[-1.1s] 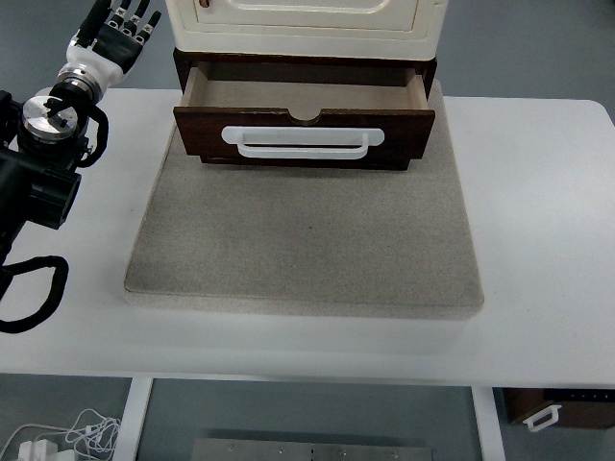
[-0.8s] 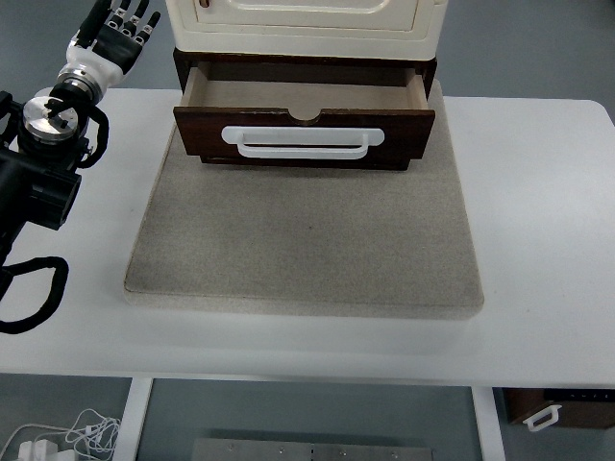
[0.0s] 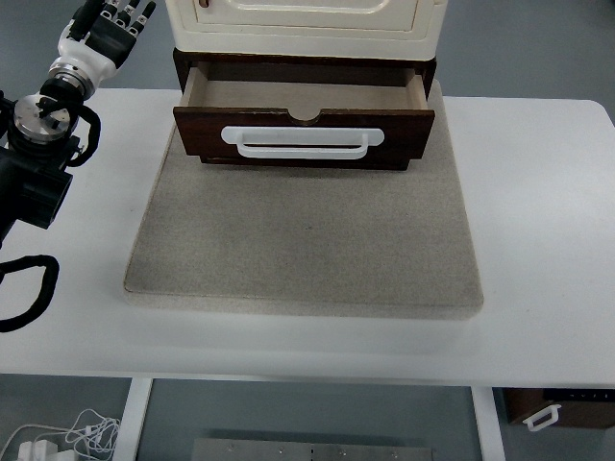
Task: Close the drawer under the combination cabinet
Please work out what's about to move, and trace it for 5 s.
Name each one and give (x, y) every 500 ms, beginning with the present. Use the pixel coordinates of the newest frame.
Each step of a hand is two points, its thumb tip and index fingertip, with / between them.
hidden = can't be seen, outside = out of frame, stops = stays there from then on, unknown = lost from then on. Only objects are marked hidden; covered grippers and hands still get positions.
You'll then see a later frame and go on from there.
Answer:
black and white robot hand: (97, 0)/(110, 0) outside outside outside outside (441, 97)/(466, 27) (391, 251)/(454, 167) (331, 292)/(393, 237) (311, 277)/(371, 230) (309, 253)/(361, 207) (309, 232)/(355, 184)

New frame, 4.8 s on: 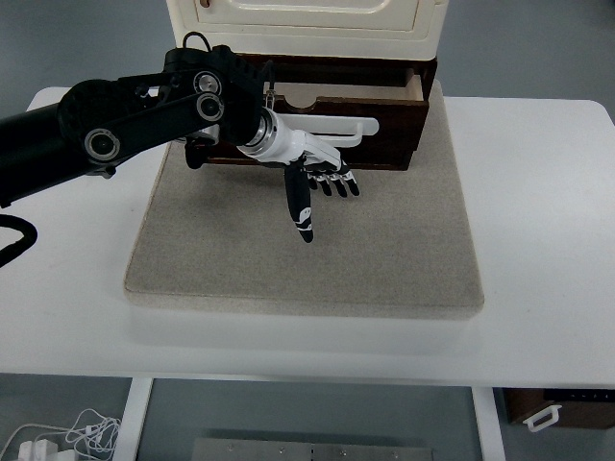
dark wooden drawer with white handle: (303, 104) (304, 96) (304, 92) stops
black and white robot hand: (309, 241)/(357, 195) (308, 215)/(349, 164) (300, 201)/(338, 148) (295, 194)/(330, 141) (311, 193)/(349, 139) (353, 199)/(402, 144) outside outside outside outside (73, 0)/(90, 0)

